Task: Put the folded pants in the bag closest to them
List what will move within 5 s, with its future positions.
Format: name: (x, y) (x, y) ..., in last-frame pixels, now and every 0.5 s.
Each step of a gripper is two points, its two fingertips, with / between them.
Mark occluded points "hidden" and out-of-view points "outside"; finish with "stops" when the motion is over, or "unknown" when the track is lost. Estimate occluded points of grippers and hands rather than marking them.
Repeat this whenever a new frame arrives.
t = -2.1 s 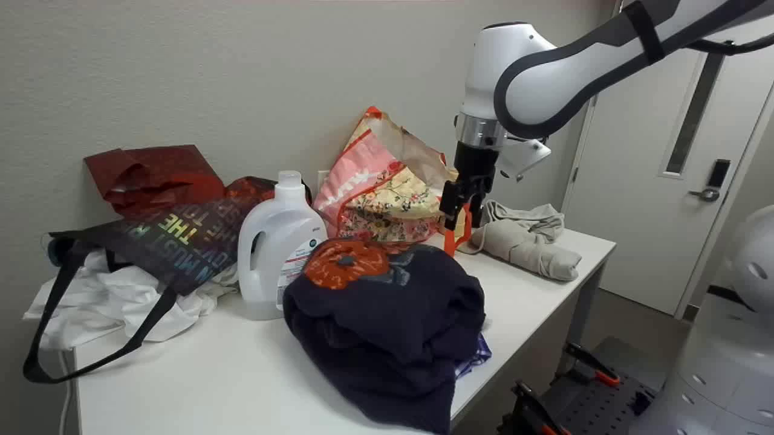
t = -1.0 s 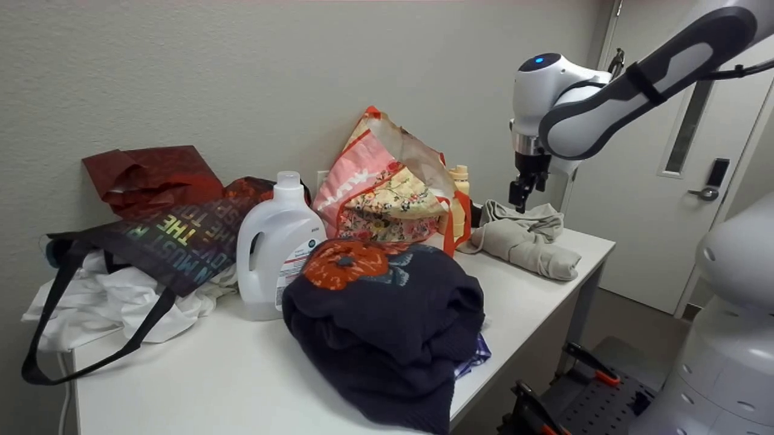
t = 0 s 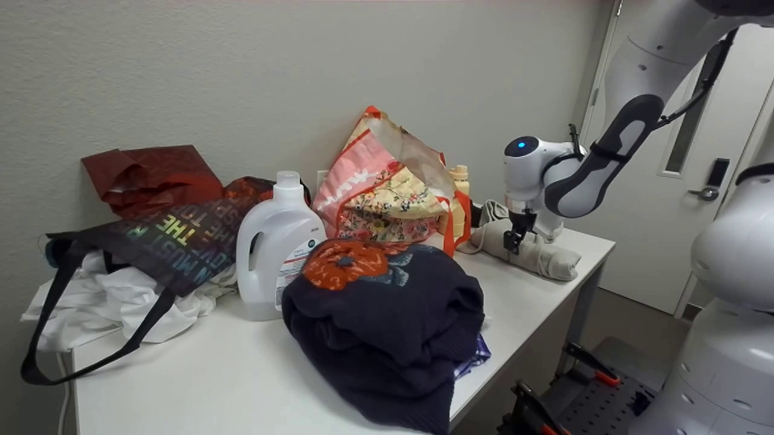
folded gray pants: (524, 249) (524, 249) (524, 250) (523, 250) (519, 248) (512, 228) (506, 178) (491, 101) (468, 66) (444, 89) (428, 116)
gripper: (533, 233)/(516, 252) (532, 243)/(516, 262) (536, 251)/(521, 269) (531, 257)/(525, 265) (527, 254)/(521, 260) (520, 225)/(512, 229) (520, 160)/(511, 165) (515, 64)/(505, 69) (490, 21)/(480, 28) (458, 56)/(449, 63) (440, 81)/(432, 88)

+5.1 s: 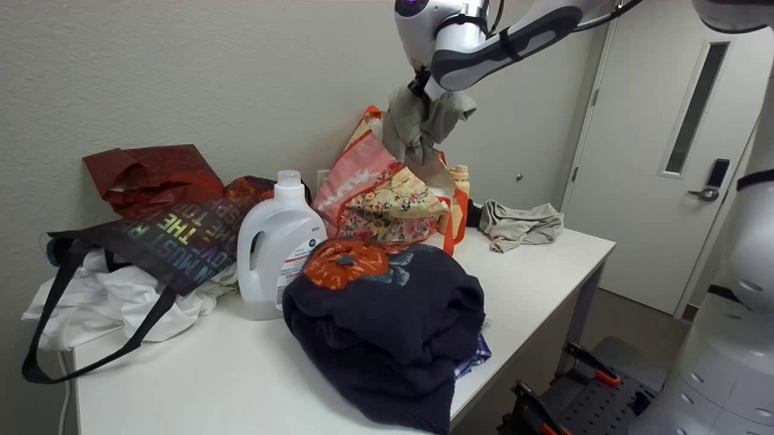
folded gray pants: (423, 123) (411, 134) (406, 142) (415, 145) (420, 149) (413, 159) (408, 164) (406, 167) (394, 177) (385, 178) (380, 178)
gripper: (436, 86)/(429, 93) (415, 99)/(409, 106) (406, 113)/(400, 120) (425, 112)/(419, 119) (429, 112)/(424, 119) (413, 129)/(408, 137) (405, 135)/(400, 143) (405, 138)/(400, 145) (392, 137)/(388, 145) (370, 137)/(365, 144) (360, 144)/(354, 149)

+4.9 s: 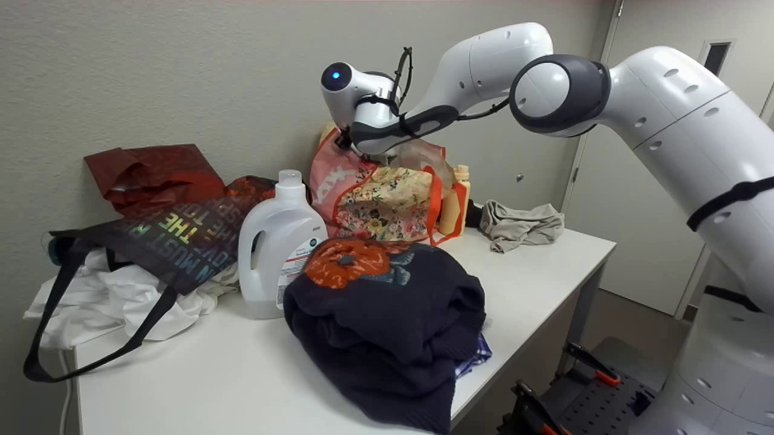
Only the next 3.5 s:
folded gray pants: (379, 176) (384, 183) (384, 190) (383, 194) hidden hidden hidden hidden
gripper: (359, 139)/(353, 145) (368, 150)/(362, 155) (382, 144)/(370, 155) (393, 138)/(373, 155) (390, 146)/(370, 160) (387, 116)/(364, 127) (392, 82)/(367, 92) (401, 67)/(376, 80)

